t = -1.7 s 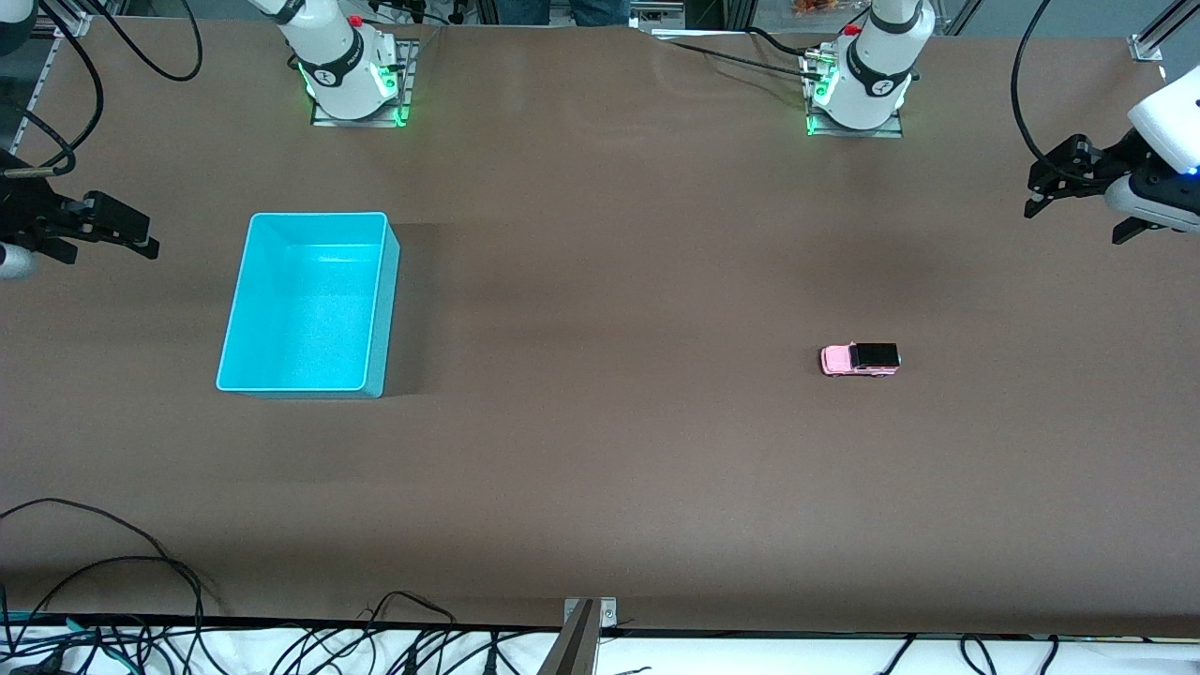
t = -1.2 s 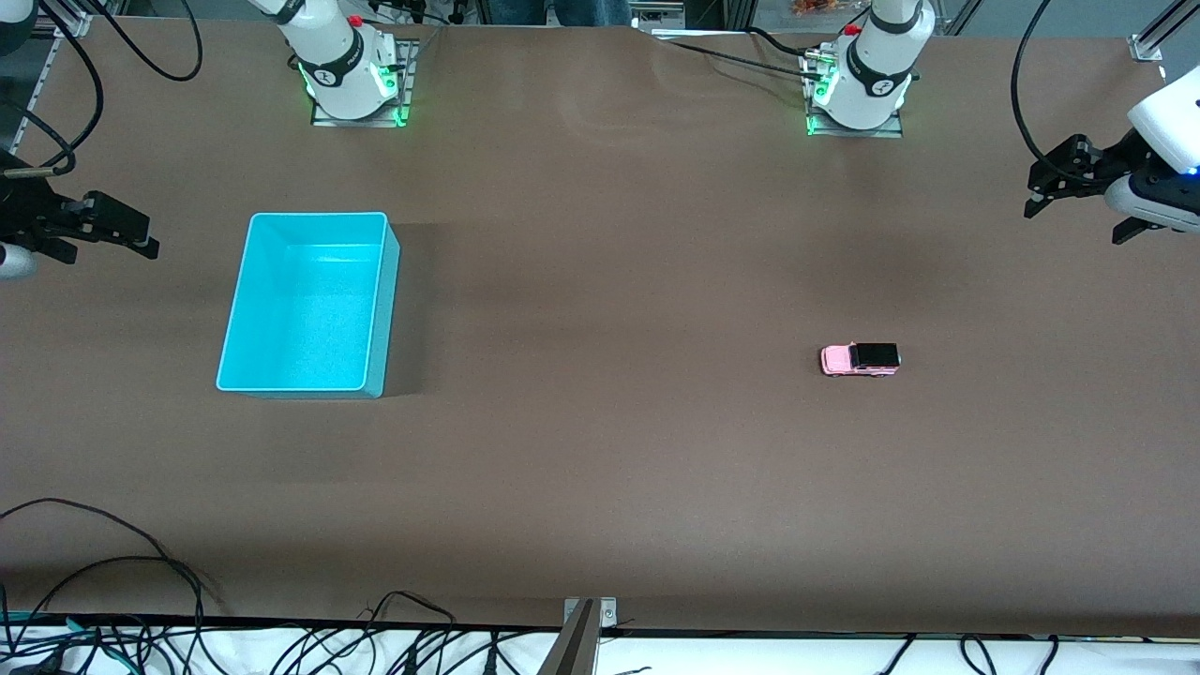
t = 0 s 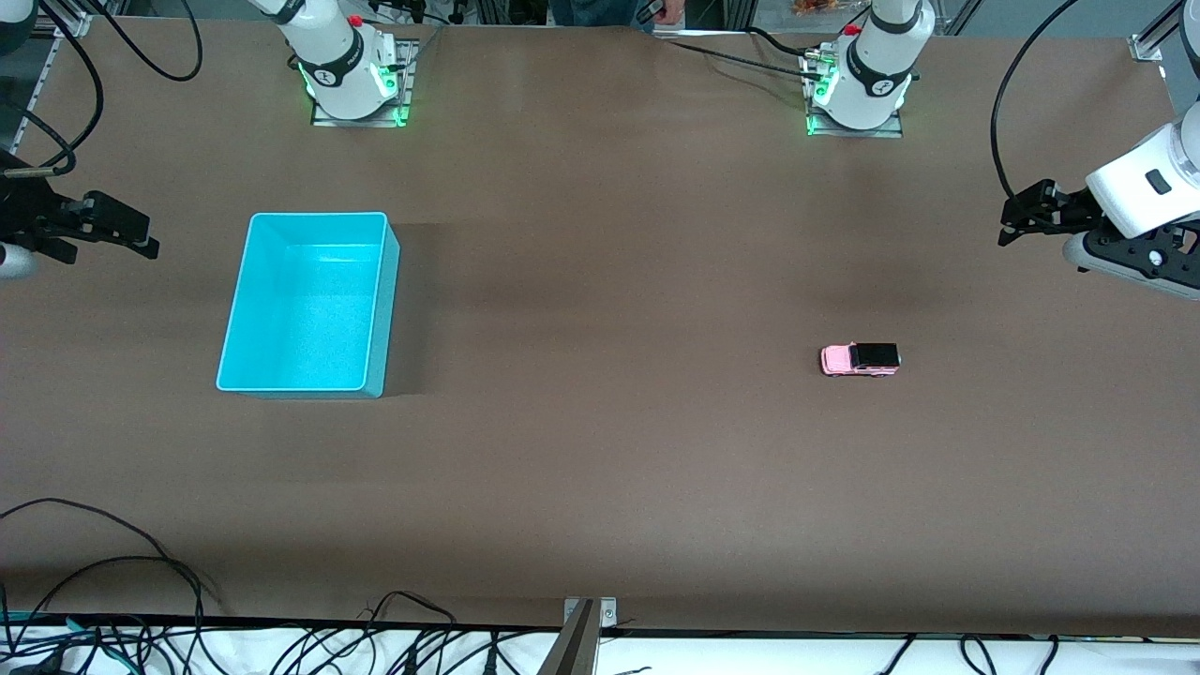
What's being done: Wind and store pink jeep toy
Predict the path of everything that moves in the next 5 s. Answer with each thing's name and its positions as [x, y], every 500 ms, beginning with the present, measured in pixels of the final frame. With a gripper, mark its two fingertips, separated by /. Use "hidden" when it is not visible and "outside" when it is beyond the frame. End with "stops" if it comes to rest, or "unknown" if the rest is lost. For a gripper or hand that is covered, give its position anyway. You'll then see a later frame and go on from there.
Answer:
robot's left gripper: [1005, 238]/[1078, 262] [1006, 238]/[1080, 262] [1012, 242]/[1087, 266] [1011, 245]/[1085, 269] [1010, 249]/[1083, 273] [1006, 250]/[1077, 280] [987, 257]/[1038, 307] [912, 308]/[939, 361] [898, 334]/[903, 385] [878, 341]/[878, 389] [872, 337]/[871, 379]

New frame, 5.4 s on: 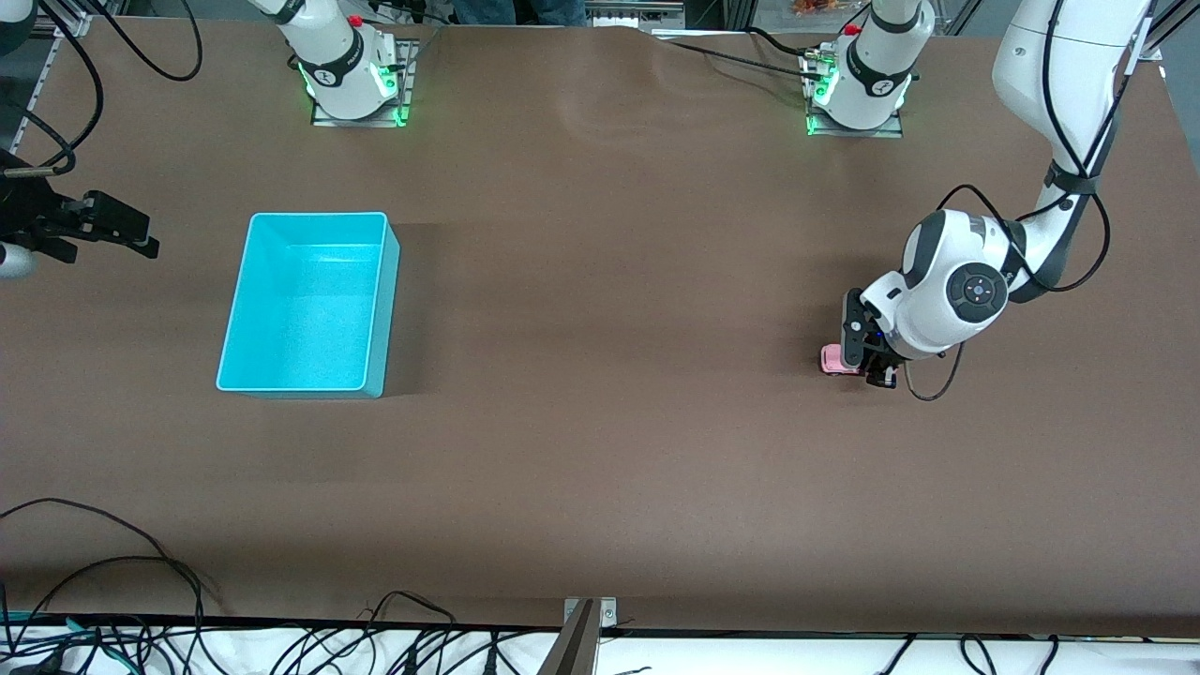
pink toy jeep: [861, 358] [898, 360] [935, 362] [965, 363] [981, 361] [991, 360] [933, 359] [839, 357] [703, 353] [573, 349] [449, 344]
robot's left gripper: [867, 346]/[866, 371] [876, 347]/[875, 372] [939, 351]/[938, 376] [985, 350]/[987, 375] [1006, 348]/[1009, 373] [1008, 343]/[1010, 375] [1024, 334]/[1026, 383] [1032, 319]/[1039, 374] [1040, 290]/[1064, 349] [1030, 279]/[1083, 329] [1033, 283]/[1096, 329]

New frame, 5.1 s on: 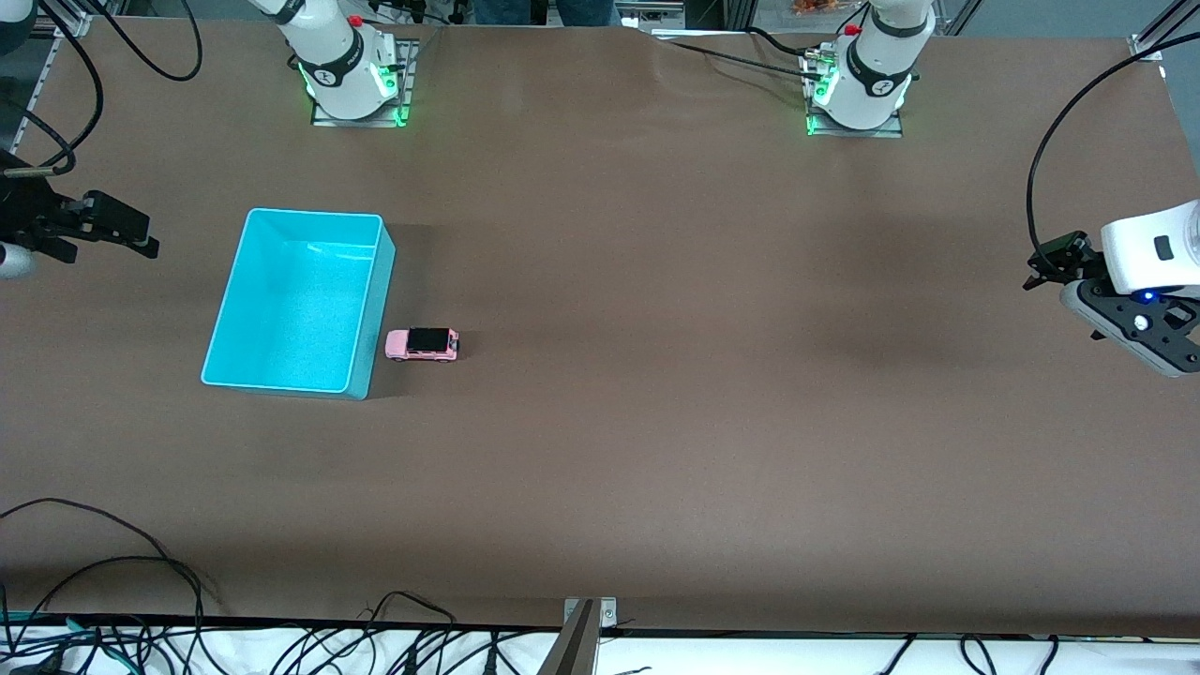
pink toy jeep: [422, 343] [422, 343] [422, 343] [422, 343] [422, 343] [422, 343] [422, 343] [392, 337] [342, 327] [300, 309] [270, 280]
robot's left gripper: [1032, 283]/[1095, 328] [980, 270]/[1049, 301] [974, 257]/[1047, 280] [981, 254]/[1053, 271] [965, 224]/[1040, 243] [966, 216]/[1042, 235] [988, 227]/[1066, 245] stops
robot's right gripper: [77, 255]/[152, 251] [118, 252]/[192, 243] [210, 301]/[274, 267] [301, 349]/[331, 295] [365, 357]/[377, 304] [402, 354]/[410, 305] [418, 365]/[425, 319] [423, 363]/[427, 338] [396, 362]/[401, 333] [253, 316]/[260, 284] [270, 294]/[273, 266]

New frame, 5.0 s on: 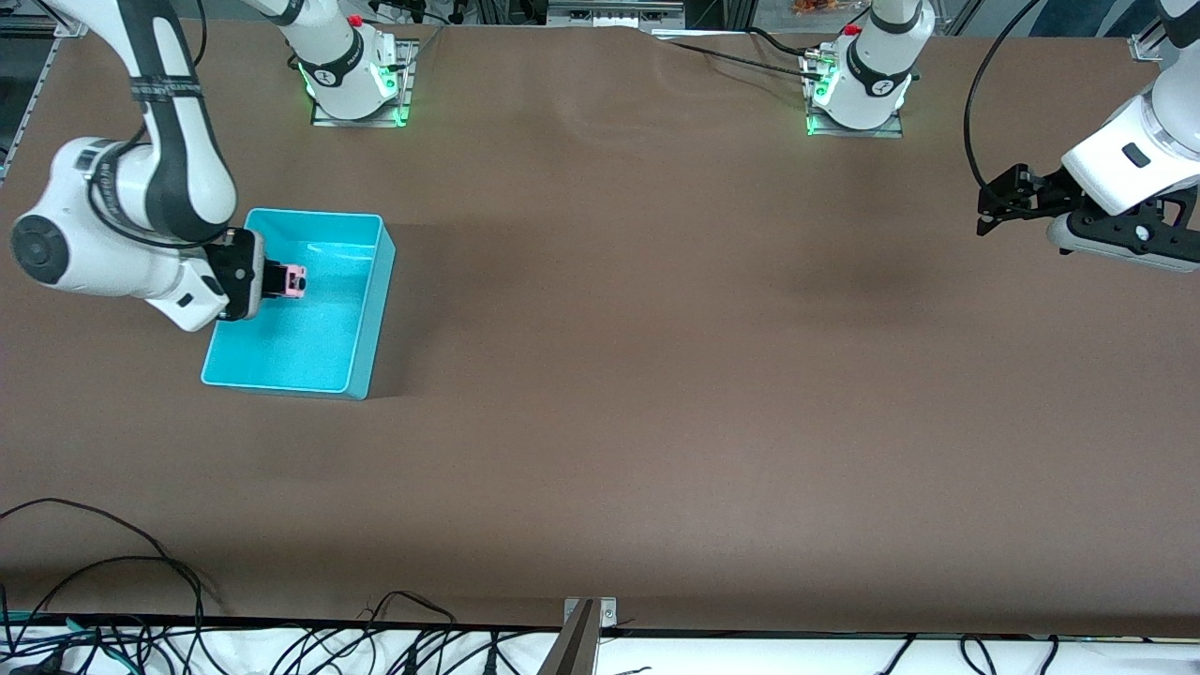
pink toy jeep: [270, 279] [304, 272] [313, 275] stops
robot's right gripper: [271, 294]/[274, 266] [306, 286]/[309, 261] [317, 287]/[320, 256] [302, 312]/[308, 264] [253, 330]/[280, 277] [157, 311]/[214, 274] [46, 269]/[131, 255] [45, 268]/[130, 257] [40, 234]/[123, 220] [47, 173]/[126, 160] [52, 220]/[130, 209]

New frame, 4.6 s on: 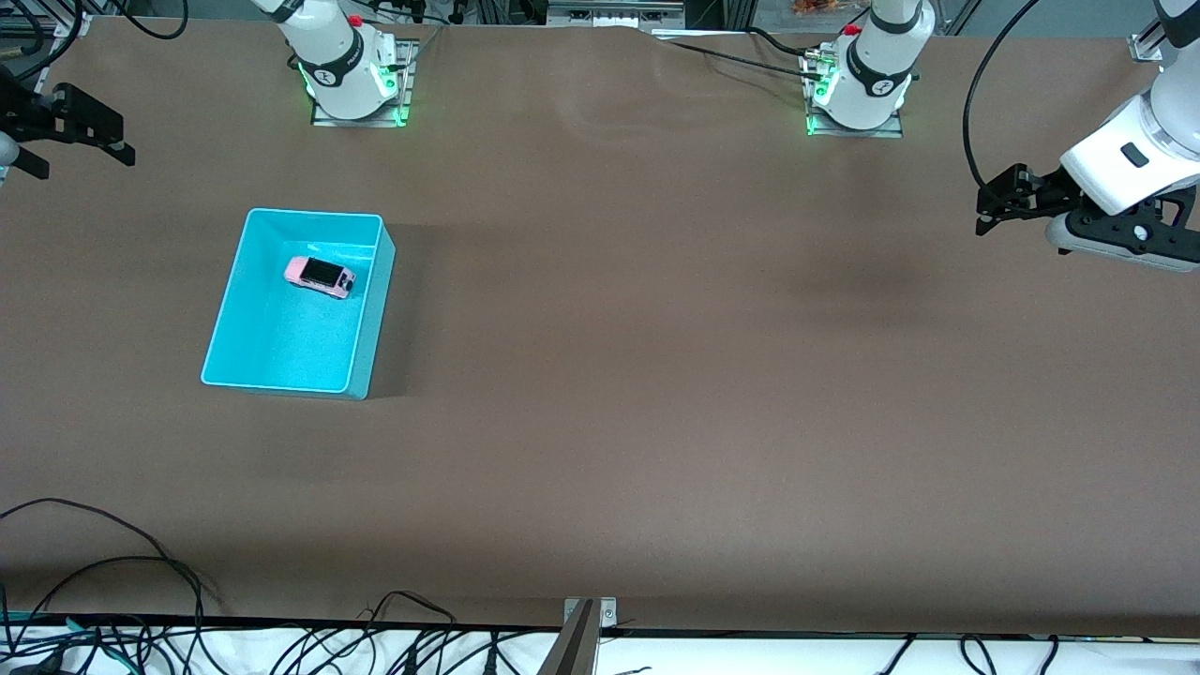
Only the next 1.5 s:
robot's right gripper: [50, 173]/[129, 160] [58, 226]/[135, 215] [58, 230]/[135, 219] unknown

